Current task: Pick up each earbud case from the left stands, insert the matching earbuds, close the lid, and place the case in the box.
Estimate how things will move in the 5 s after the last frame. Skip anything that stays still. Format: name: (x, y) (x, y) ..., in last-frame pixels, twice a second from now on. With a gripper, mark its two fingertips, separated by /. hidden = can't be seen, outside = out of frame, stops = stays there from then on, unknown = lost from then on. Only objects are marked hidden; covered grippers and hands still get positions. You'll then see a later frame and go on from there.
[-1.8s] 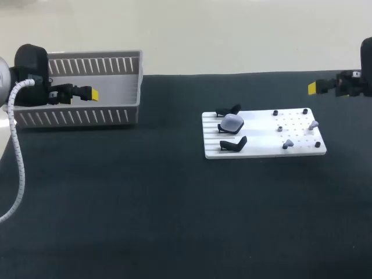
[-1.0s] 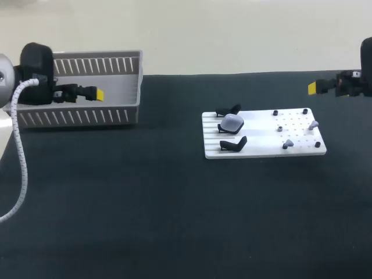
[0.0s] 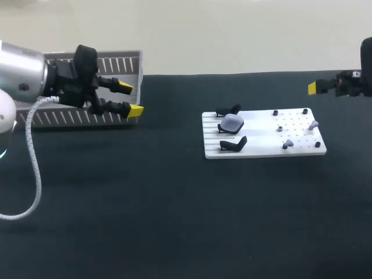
robot's left gripper: (131, 92)/(141, 112) (150, 89)/(152, 113) (151, 88)/(152, 111) (166, 98)/(165, 121) (185, 105)/(185, 126) (195, 107)/(195, 129) (206, 112)/(206, 127) (212, 118)/(213, 128) (217, 120)/(217, 130) (220, 119)/(220, 129) (223, 120)/(223, 130)

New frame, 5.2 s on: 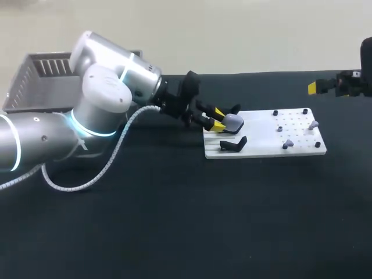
lavender earbud case: (232, 123) (232, 123) (232, 122) (233, 122) (232, 113) (229, 102) (225, 102) (225, 104) stops
robot's left gripper: (224, 120)/(223, 130) (227, 121)/(226, 131) (228, 122)/(228, 131) (230, 123)/(230, 130) (230, 111)/(230, 118) (231, 97)/(229, 106) (226, 102)/(225, 111) stops
robot's right gripper: (310, 91)/(336, 93) (310, 91)/(336, 93) (310, 91)/(336, 93) (310, 91)/(336, 93) (310, 91)/(336, 93) (310, 91)/(336, 93) (310, 91)/(336, 93) (310, 91)/(336, 93) (310, 91)/(336, 93) (296, 100)/(321, 98) (272, 112)/(297, 106)

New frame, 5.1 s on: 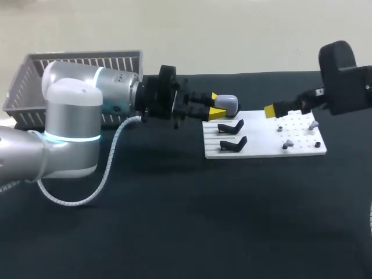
robot's right gripper: (268, 113)/(293, 107) (242, 116)/(269, 112) (225, 118)/(253, 116) (223, 113)/(250, 113) (224, 112)/(252, 112) (225, 110)/(254, 111) (228, 105)/(257, 107) (227, 109)/(257, 110) (226, 111)/(256, 113) (227, 108)/(257, 110) (235, 98)/(265, 100)

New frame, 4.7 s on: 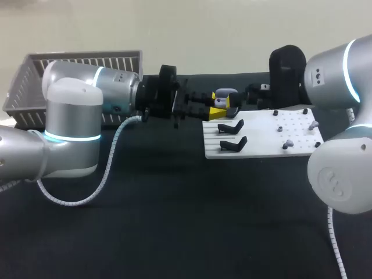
robot's right gripper: (228, 105)/(258, 107) (243, 100)/(275, 100) (274, 109)/(309, 100) (301, 115)/(336, 99) (304, 122)/(334, 105) (307, 128)/(324, 117) (309, 130)/(325, 120) (310, 129)/(322, 120) (309, 129)/(320, 122) stops

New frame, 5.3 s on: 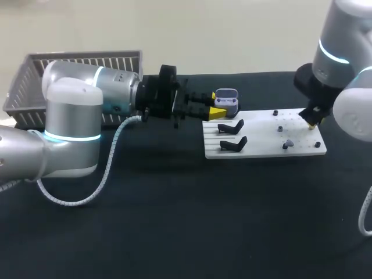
lavender earbud: hidden hidden (296, 109) (286, 105) (275, 100) (263, 95) (258, 93) (249, 90) (235, 87) (233, 86) (232, 85)
robot's right gripper: (313, 126)/(317, 123) (312, 119)/(318, 117) (297, 113)/(304, 112) (289, 109)/(297, 108) (282, 106)/(291, 106) (261, 96)/(270, 97) (254, 94)/(263, 95) (248, 88)/(256, 90) (234, 89)/(241, 91) (232, 86)/(239, 88) (234, 85)/(240, 87)

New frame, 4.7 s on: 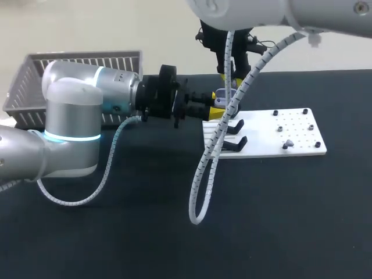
lavender earbud: (233, 85) (232, 85) (227, 90) (227, 95) (229, 95) (229, 98) stops
robot's right gripper: (234, 85)/(241, 87) (233, 86)/(239, 88) (228, 91)/(234, 94) (226, 96)/(231, 98) (227, 97)/(233, 99) (230, 97)/(236, 100) (225, 98)/(236, 104) (218, 95)/(252, 113) (221, 104)/(254, 124) (228, 103)/(262, 124) (220, 92)/(261, 110)

